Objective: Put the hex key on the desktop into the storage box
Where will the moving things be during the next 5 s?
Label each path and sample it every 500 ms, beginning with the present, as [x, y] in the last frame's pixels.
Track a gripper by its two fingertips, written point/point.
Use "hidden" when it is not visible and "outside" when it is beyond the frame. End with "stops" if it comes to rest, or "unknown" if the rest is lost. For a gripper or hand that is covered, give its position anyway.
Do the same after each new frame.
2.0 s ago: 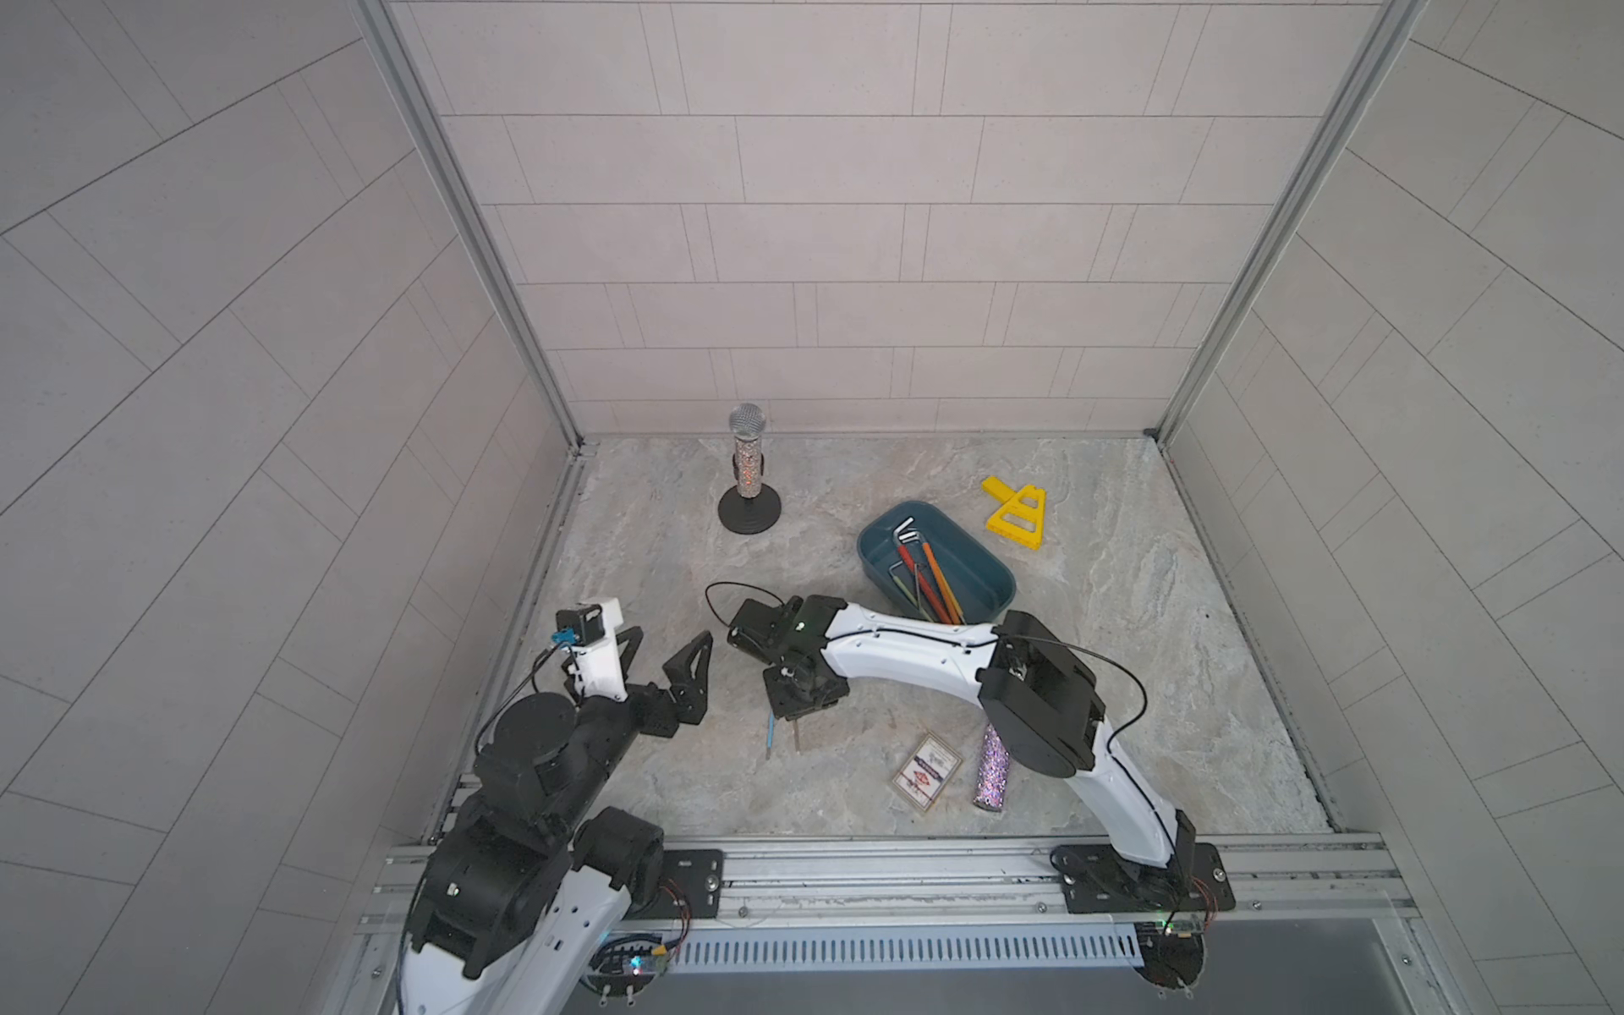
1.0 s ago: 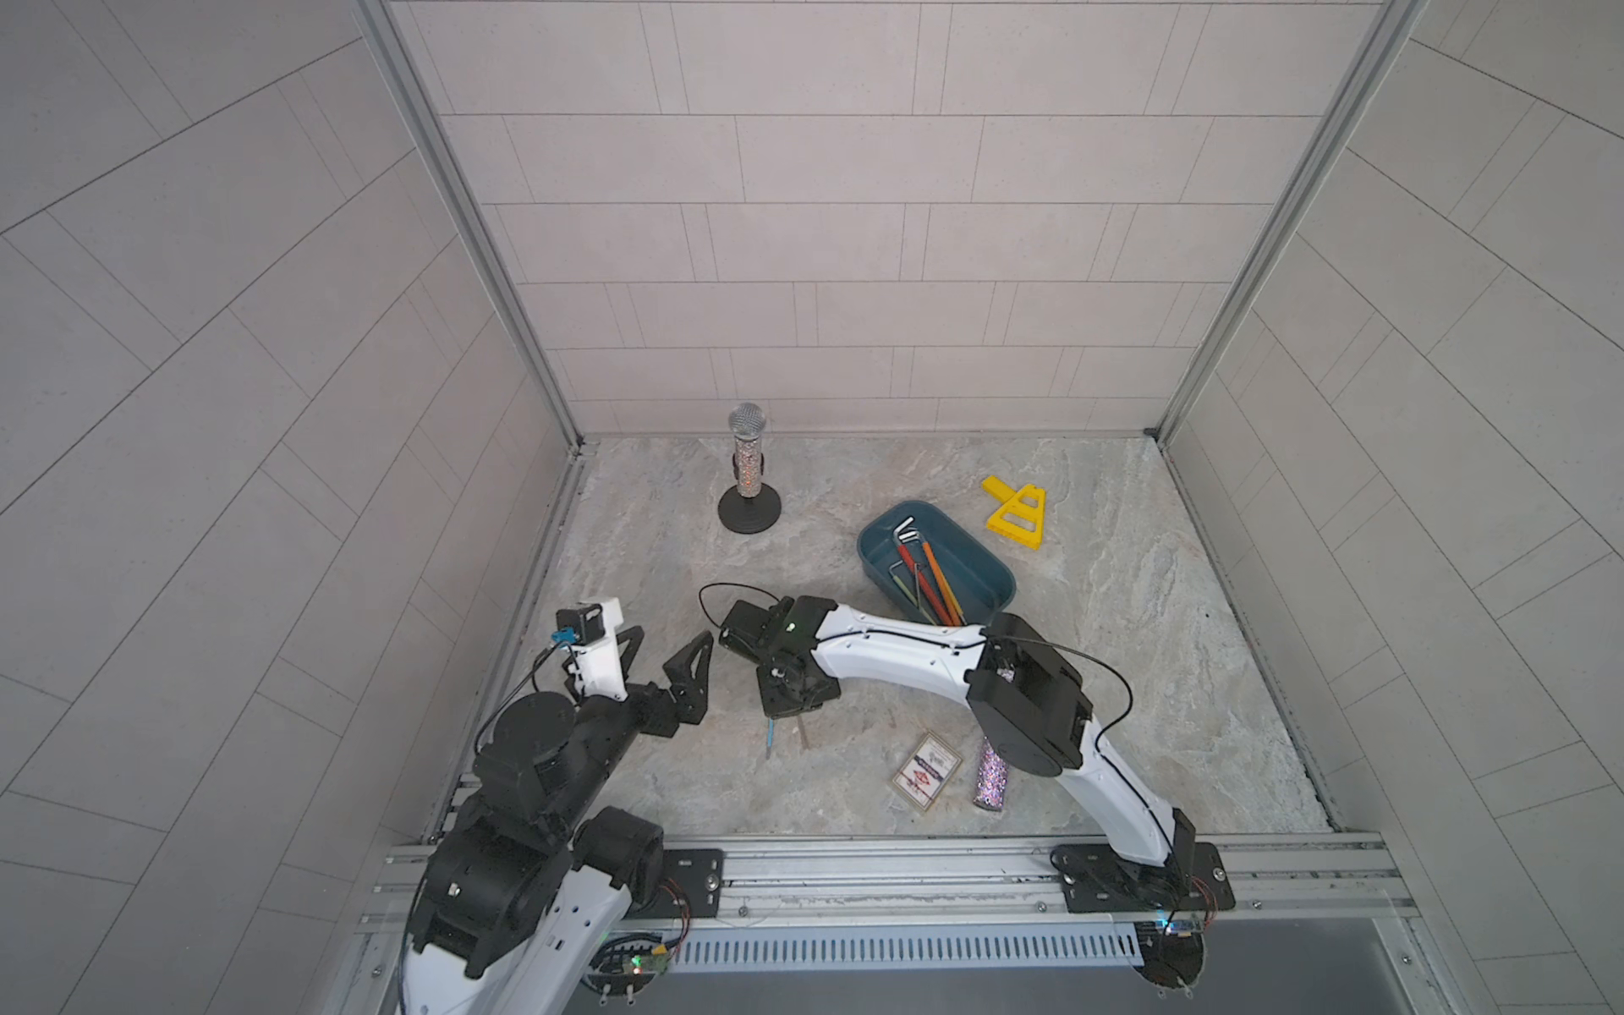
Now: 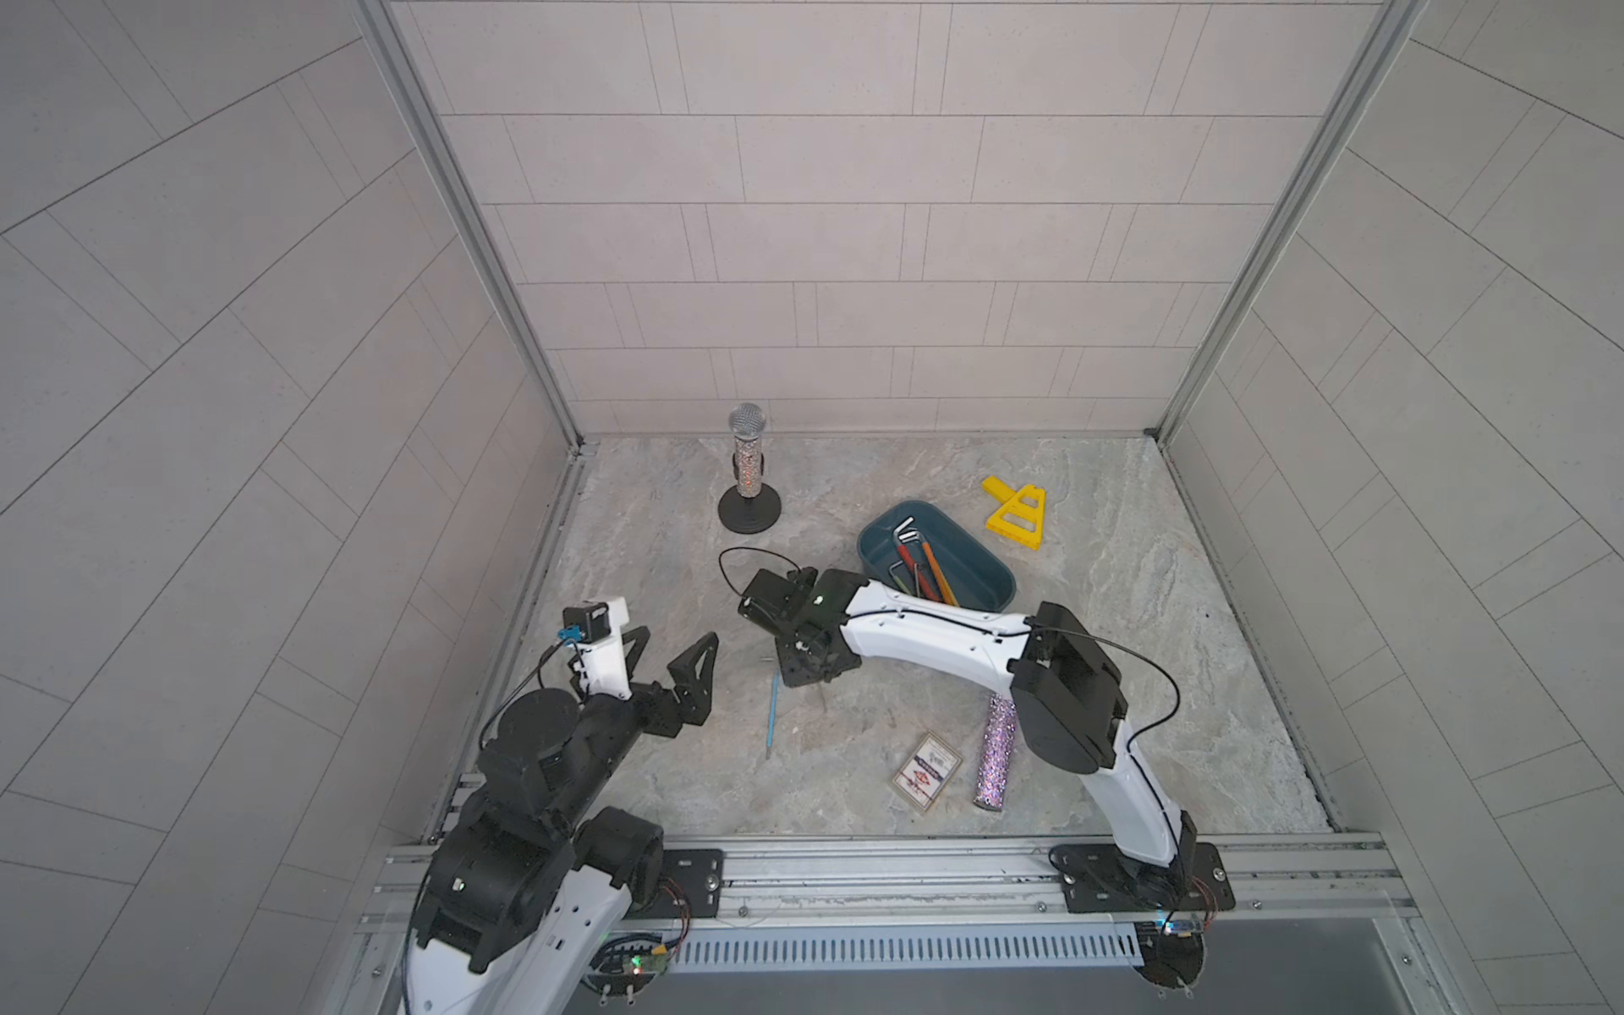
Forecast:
orange hex key: [820, 670] [882, 593] [941, 564] [941, 578] stops
right gripper: [812, 675]/[827, 672] [874, 592]/[889, 590] [931, 552]/[946, 550] [931, 572]/[946, 569] [930, 581]/[947, 578] [912, 585]/[941, 579] [852, 607]/[885, 597] [777, 680]/[814, 670] [750, 702]/[789, 695] [756, 707]/[788, 703] [767, 704]/[782, 701]

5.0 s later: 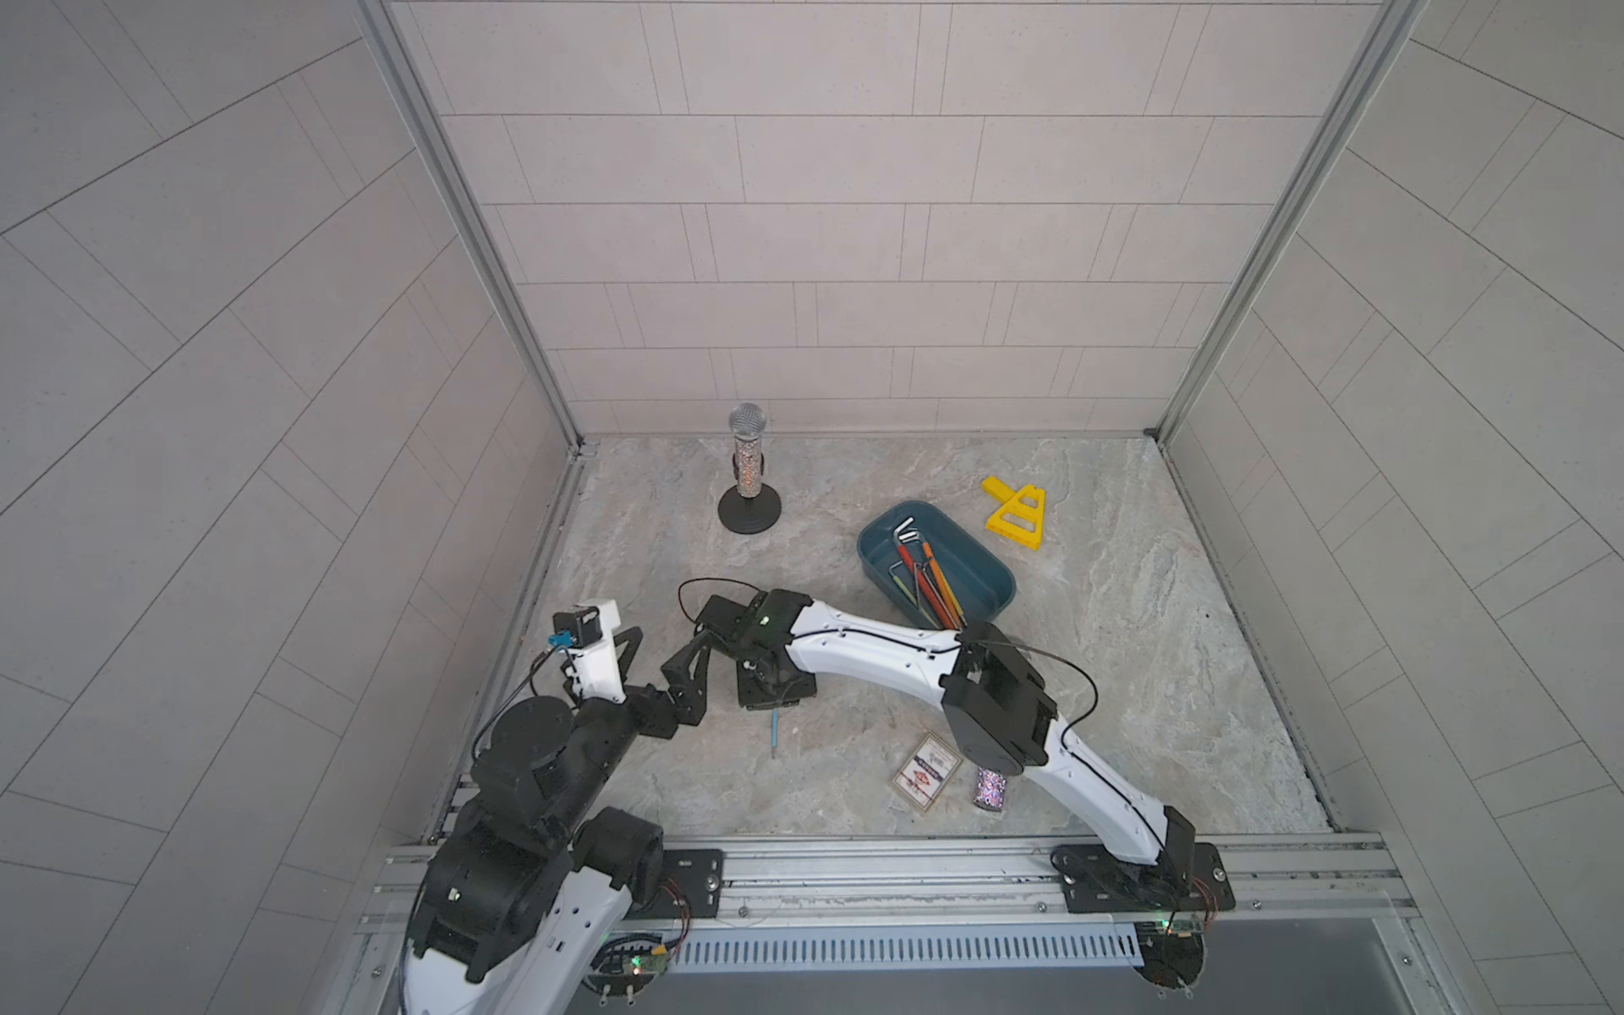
blue hex key: [774, 708] [784, 679] [794, 650] [896, 573] [935, 564] [936, 571] stops
left gripper: [637, 629]/[708, 634] [639, 629]/[710, 633] [642, 629]/[713, 632] [646, 627]/[717, 632] [651, 625]/[720, 630] [652, 624]/[722, 629] [652, 624]/[723, 629] [650, 624]/[721, 627] [634, 604]/[698, 604] [631, 573]/[693, 568] [620, 584]/[684, 577]
right gripper: [766, 705]/[782, 703] [777, 681]/[792, 679] [787, 657]/[802, 655] [888, 571]/[903, 568] [927, 559]/[943, 556] [928, 566]/[943, 564] [921, 576]/[939, 571] [924, 548]/[957, 543] [1078, 533]/[1134, 533] [1077, 585]/[1147, 591] [1067, 584]/[1138, 593]

